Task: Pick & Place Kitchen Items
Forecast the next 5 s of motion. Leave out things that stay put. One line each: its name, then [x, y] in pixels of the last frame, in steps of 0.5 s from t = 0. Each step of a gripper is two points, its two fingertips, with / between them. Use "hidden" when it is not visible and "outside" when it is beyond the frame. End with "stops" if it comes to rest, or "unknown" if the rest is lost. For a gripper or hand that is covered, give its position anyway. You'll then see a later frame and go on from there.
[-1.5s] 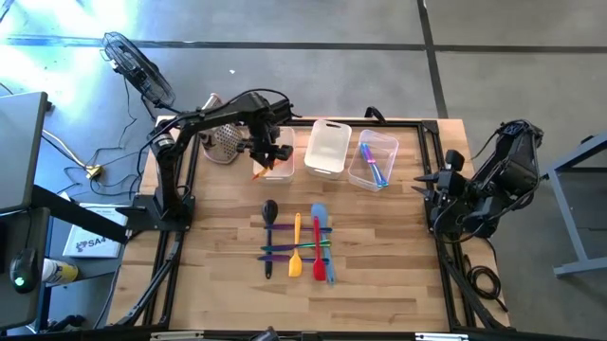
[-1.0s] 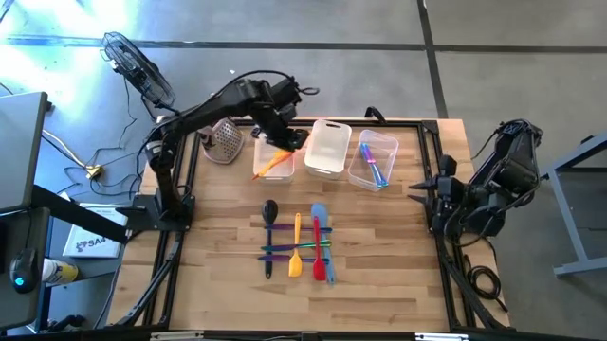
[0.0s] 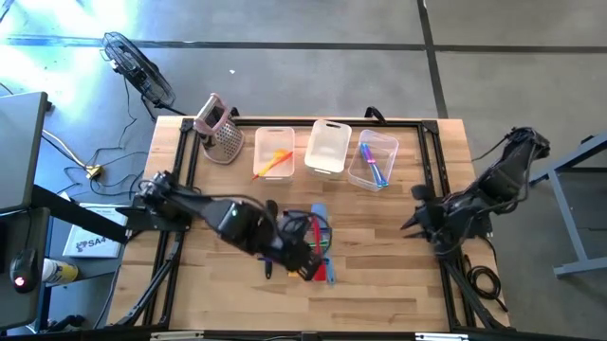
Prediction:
robot's left gripper: [309, 250]/[314, 254] [293, 279]/[297, 284] [268, 271]/[272, 277] [259, 279]/[262, 285] stops
robot's right gripper: [403, 237]/[401, 231] [388, 267]/[384, 261] [343, 259]/[339, 254] [329, 254]/[325, 250] [317, 242]/[314, 237] [325, 240]/[321, 231] [331, 246]/[319, 238] [327, 254]/[314, 248] [329, 259]/[316, 256] stops

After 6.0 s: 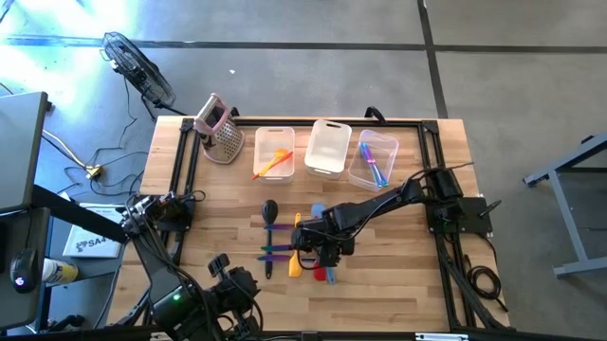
red silicone spatula: [319, 252] [319, 252] [319, 252] [319, 252] [319, 252] [318, 251] [318, 248] [322, 229] [327, 205] [332, 182] [328, 205]
robot's left gripper: [257, 282]/[260, 289] [257, 282]/[260, 289] [257, 282]/[260, 289] [257, 282]/[260, 289] [256, 282]/[259, 289] [256, 282]/[259, 289] [256, 282]/[260, 288] [257, 282]/[260, 288] [258, 280]/[261, 287] [259, 275]/[262, 282] [280, 239]/[284, 245]
robot's right gripper: [321, 255]/[308, 253] [322, 255]/[308, 253] [320, 256]/[310, 254] [321, 253]/[313, 252] [320, 253]/[313, 252] [317, 251]/[316, 251] [317, 247]/[316, 247] [318, 243]/[317, 243] [313, 221]/[313, 221] [327, 180]/[327, 180] [320, 203]/[320, 203]

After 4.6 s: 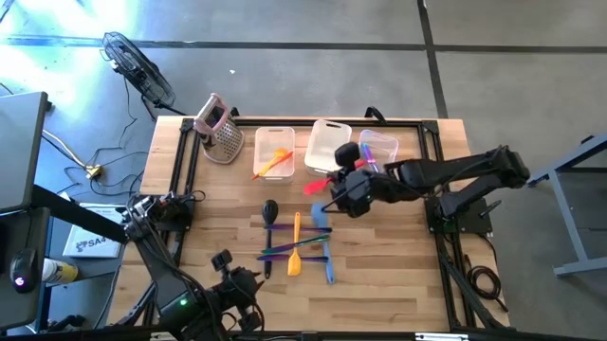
red silicone spatula: [333, 177] [327, 212] [342, 231] [336, 226] [336, 226] [336, 228] [335, 229] [334, 230] [332, 232] stops
robot's left gripper: [261, 273]/[264, 279] [283, 233]/[287, 239] [290, 211]/[294, 218] [319, 229]/[322, 238] [328, 227]/[331, 235] [329, 226]/[331, 234] [332, 224]/[334, 232] [336, 224]/[338, 233] [335, 230]/[336, 233] stops
robot's right gripper: [329, 175]/[329, 175] [321, 216]/[321, 216] [328, 239]/[328, 239] [324, 233]/[324, 233] [325, 234]/[325, 234] [326, 235]/[326, 235] [327, 237]/[327, 237] [328, 238]/[328, 238] [329, 239]/[329, 239] [330, 242]/[328, 237] [328, 238]/[321, 223]

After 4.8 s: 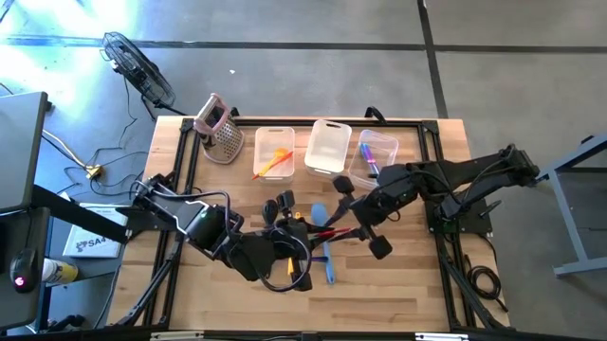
red silicone spatula: [328, 233] [326, 233] [317, 235] [304, 225] [291, 207] [280, 183] [270, 165] [264, 167] [265, 165] [266, 162] [268, 160]
robot's left gripper: [335, 231]/[335, 232] [333, 231]/[333, 232] [328, 230]/[328, 232] [315, 228]/[316, 230] [291, 199]/[292, 200] [291, 161]/[291, 162] [278, 152]/[279, 152] [269, 145]/[270, 146] [271, 138]/[272, 138] [277, 143]/[278, 143] [275, 141]/[276, 142]
robot's right gripper: [329, 240]/[324, 229] [329, 238]/[322, 222] [335, 239]/[329, 224] [349, 244]/[346, 231] [353, 256]/[350, 241] [369, 233]/[365, 219] [388, 219]/[384, 205] [389, 201]/[387, 187] [383, 190]/[382, 177] stops

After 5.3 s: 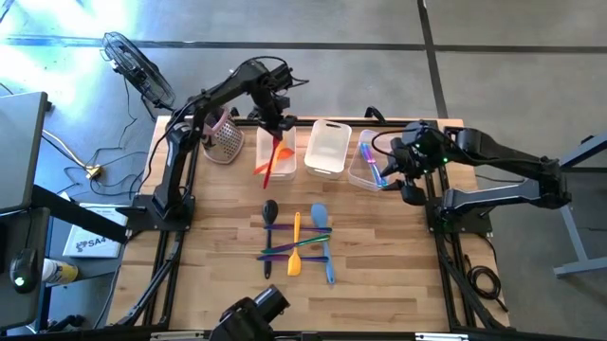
red silicone spatula: [271, 160] [316, 154] [352, 151] [358, 155] [359, 157] [361, 158] [363, 159] [371, 157] [381, 155] [377, 159] [372, 162]
robot's left gripper: [280, 140]/[281, 140] [321, 123]/[321, 123] [357, 122]/[357, 122] [363, 131]/[363, 130] [363, 131]/[363, 130] [364, 134]/[364, 133] [365, 132]/[365, 132] [367, 129]/[366, 128] [366, 146]/[360, 152] [362, 142]/[360, 150] [369, 156]/[367, 165]
robot's right gripper: [382, 190]/[380, 178] [369, 171]/[367, 157] [369, 148]/[371, 137] [357, 159]/[358, 152] [354, 163]/[355, 156] [346, 167]/[346, 164] [352, 157]/[352, 157] [359, 152]/[359, 152] [369, 153]/[369, 153] [361, 163]/[361, 163] [356, 169]/[356, 169]

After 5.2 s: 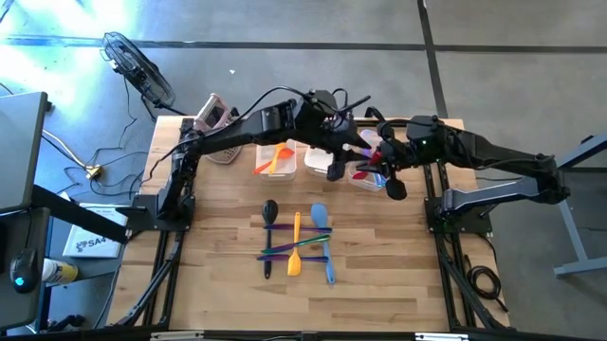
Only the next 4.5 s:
red silicone spatula: [370, 164] [369, 164] [370, 163] [370, 163] [370, 163] [369, 163] [368, 163] [366, 163] [358, 159] [348, 153]
robot's left gripper: [370, 147]/[369, 157] [372, 153]/[370, 161] [372, 154]/[370, 163] [378, 153]/[377, 162] [381, 150]/[380, 159] [382, 151]/[381, 159] [383, 154]/[382, 156] [381, 154]/[381, 155] [378, 151]/[378, 153] [349, 133]/[349, 135]
robot's right gripper: [356, 169]/[356, 169] [356, 168]/[356, 168] [355, 168]/[355, 168] [355, 168]/[355, 168] [355, 168]/[355, 168] [355, 168]/[355, 168] [355, 168]/[355, 168] [356, 168]/[355, 160] [368, 163]/[369, 147] [387, 163]/[389, 147]

